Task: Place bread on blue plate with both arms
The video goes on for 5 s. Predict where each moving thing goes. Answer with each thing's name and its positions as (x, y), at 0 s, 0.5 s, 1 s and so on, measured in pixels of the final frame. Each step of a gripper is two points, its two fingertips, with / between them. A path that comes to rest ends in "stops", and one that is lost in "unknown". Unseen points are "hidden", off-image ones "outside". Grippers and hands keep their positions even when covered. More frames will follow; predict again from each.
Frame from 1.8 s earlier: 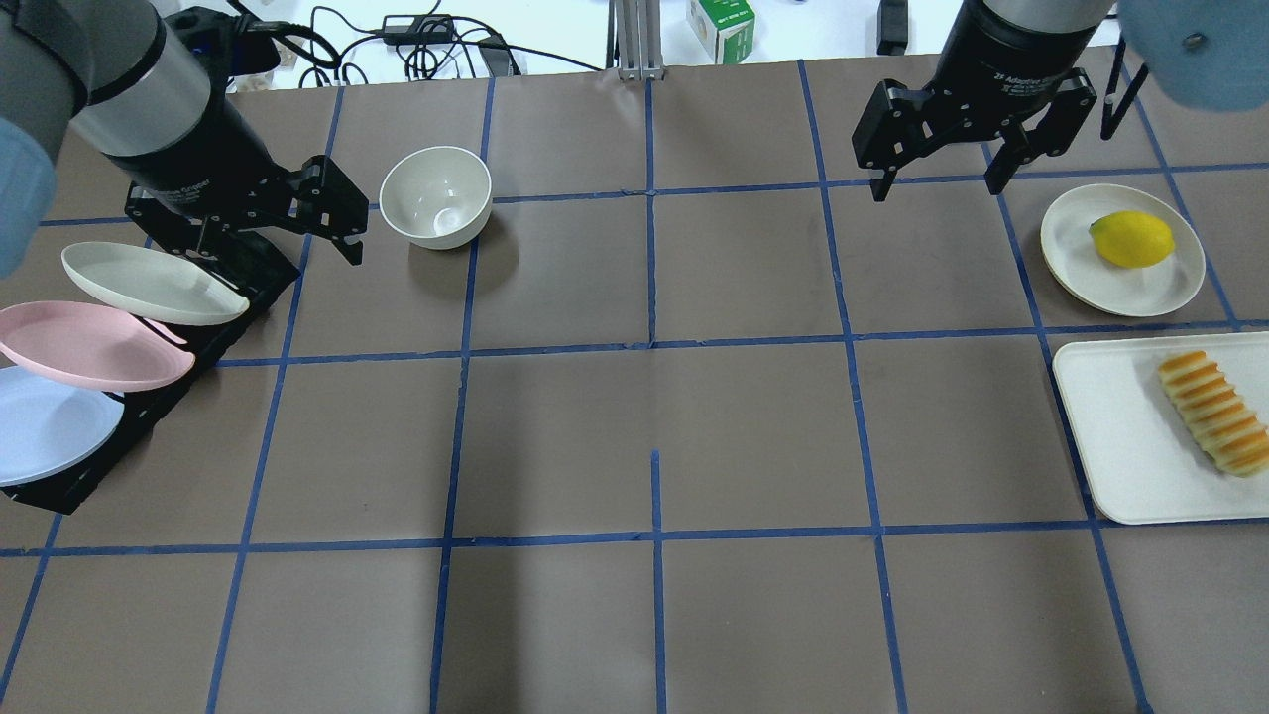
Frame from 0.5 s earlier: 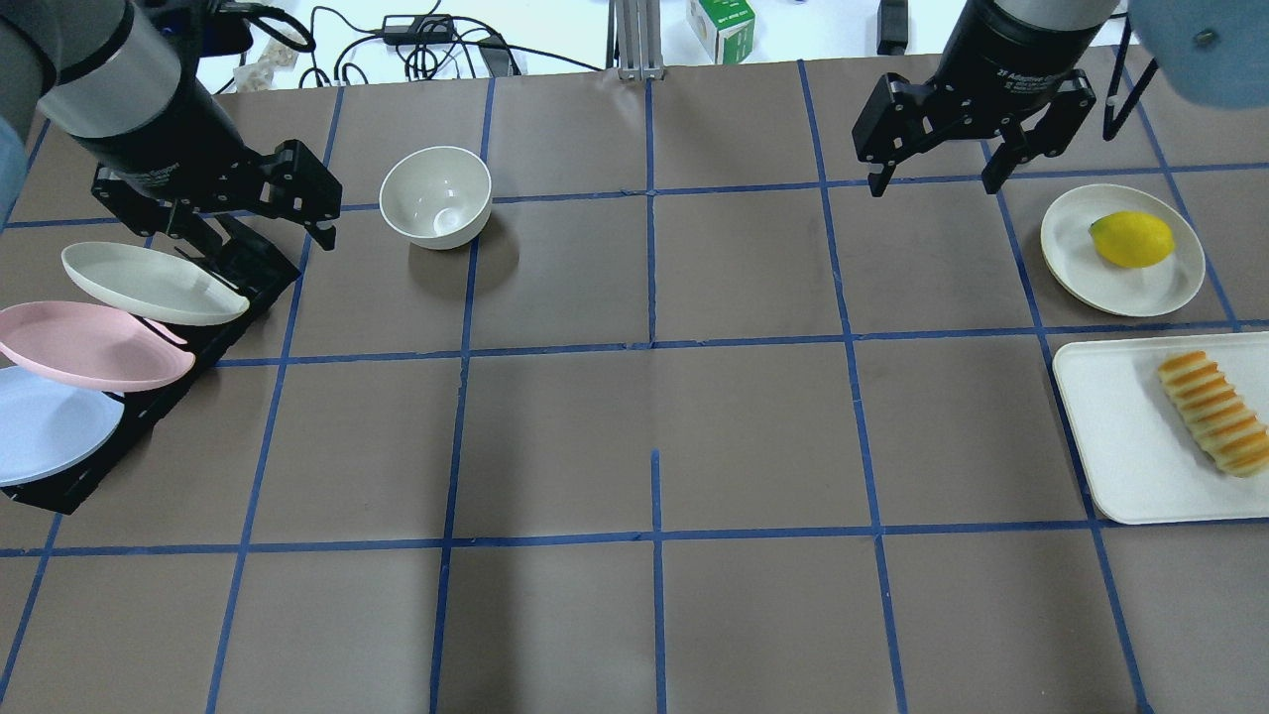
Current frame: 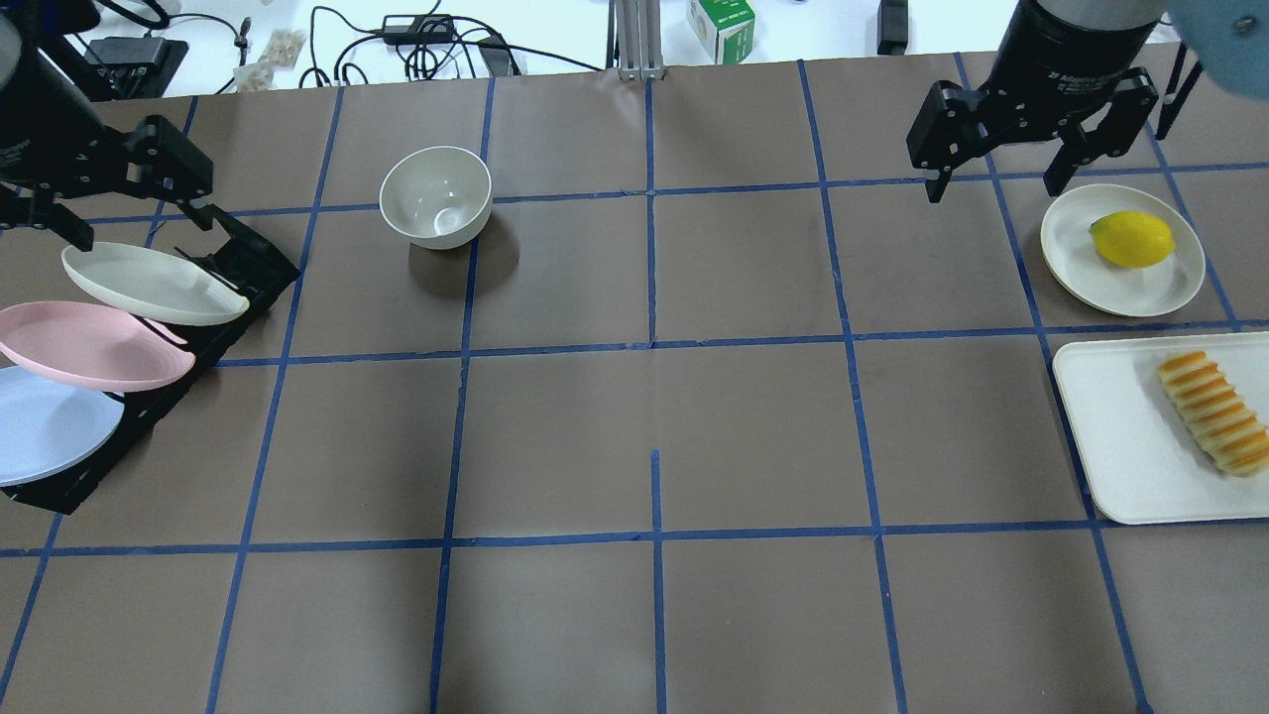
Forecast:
robot's left gripper: (92, 241)/(203, 222) outside/(18, 232) outside outside outside outside outside outside outside outside outside
robot's right gripper: (934, 194)/(1044, 189) (990, 231)/(1104, 233) (1046, 230)/(1160, 241) (1100, 227)/(1211, 221) (1146, 273)/(1249, 264) (1164, 310)/(1261, 303) (1179, 307)/outside (1195, 303)/outside (1215, 313)/outside (1236, 371)/outside (1208, 410)/outside

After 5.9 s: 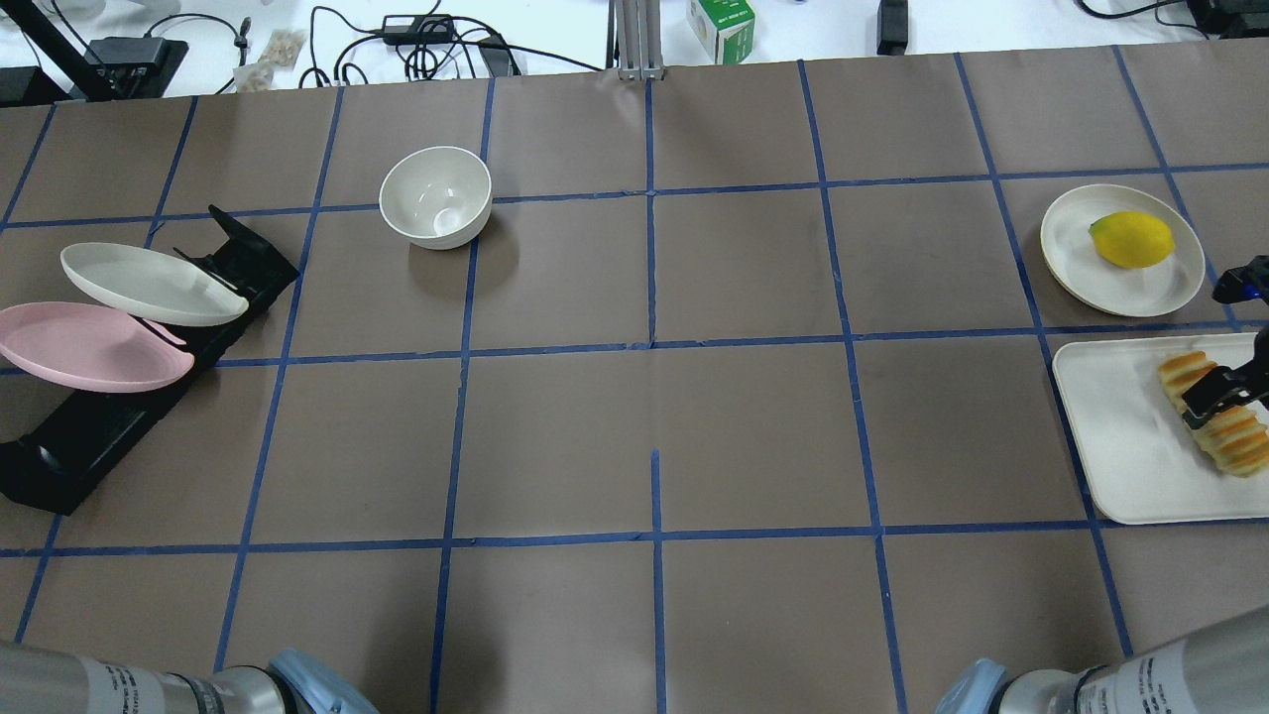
blue plate: hidden hidden (204, 234) (479, 230) (599, 269) (642, 317) (650, 335) stops
ridged golden bread: (1215, 413) (1215, 413) (1216, 413) (1217, 415) (1223, 411) (1231, 401) (1228, 387) (1198, 373) (1036, 359) (873, 346) (730, 348)
robot's left gripper: outside outside (111, 230)/(111, 230) (404, 240)/(404, 240) (532, 272)/(532, 272) (579, 317)/(579, 317) (585, 336)/(585, 336) (557, 311)/(596, 305) (446, 238)/(515, 229) (315, 222)/(399, 213) (272, 247)/(369, 237)
robot's right gripper: (1194, 421)/(1265, 406) (1184, 423)/(1253, 409) (1194, 423)/(1233, 415) (1204, 423)/(1225, 419) (1220, 417)/(1228, 416) (1228, 409)/(1237, 407) (1228, 398)/(1237, 397) (1205, 375)/(1214, 373) (1059, 330)/(1068, 329) (868, 311)/(878, 311) (726, 329)/(735, 330)

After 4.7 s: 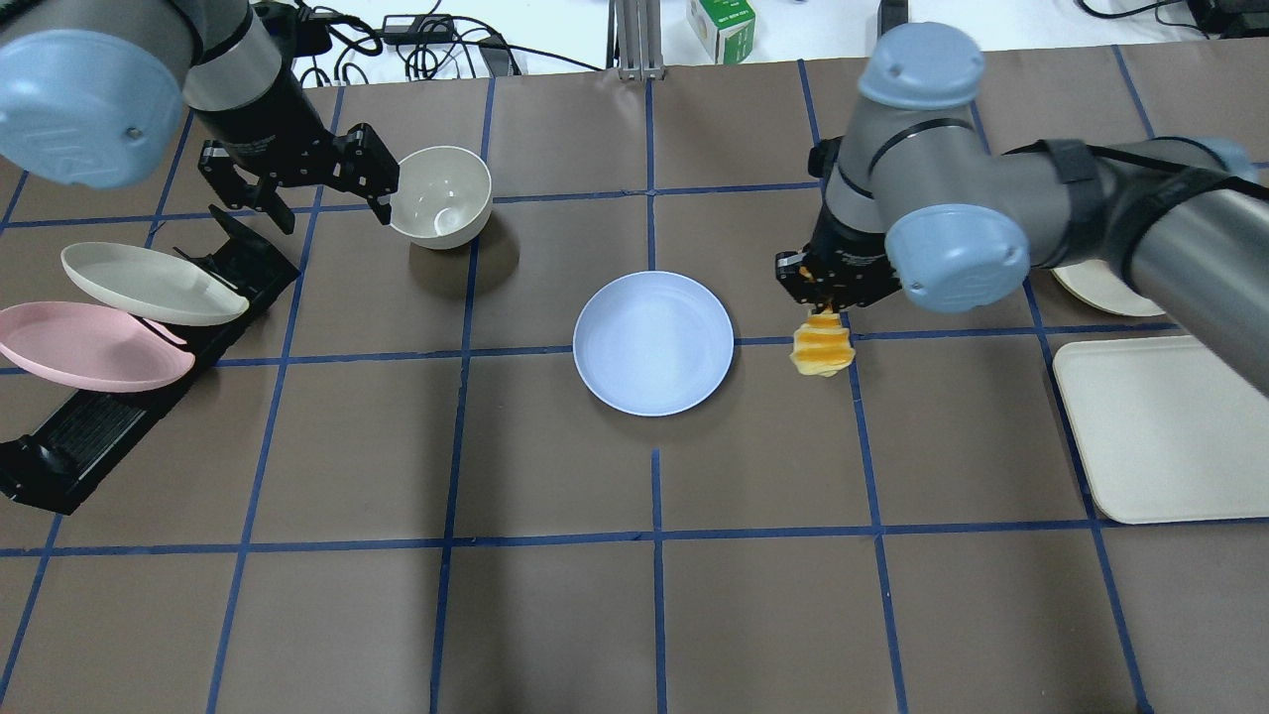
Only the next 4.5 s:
ridged golden bread: (821, 341) (705, 350) (682, 353) (675, 352) stops
robot's left gripper: (293, 229)/(383, 220) (270, 254)/(368, 244) (263, 274)/(362, 266) stops
robot's right gripper: (814, 318)/(823, 319) (698, 331)/(706, 332) (680, 340)/(688, 341) (678, 348)/(687, 349) (658, 346)/(708, 352) (663, 301)/(731, 310) (781, 227)/(866, 227) (858, 155)/(966, 144) (861, 193)/(967, 181) (859, 204)/(961, 193)

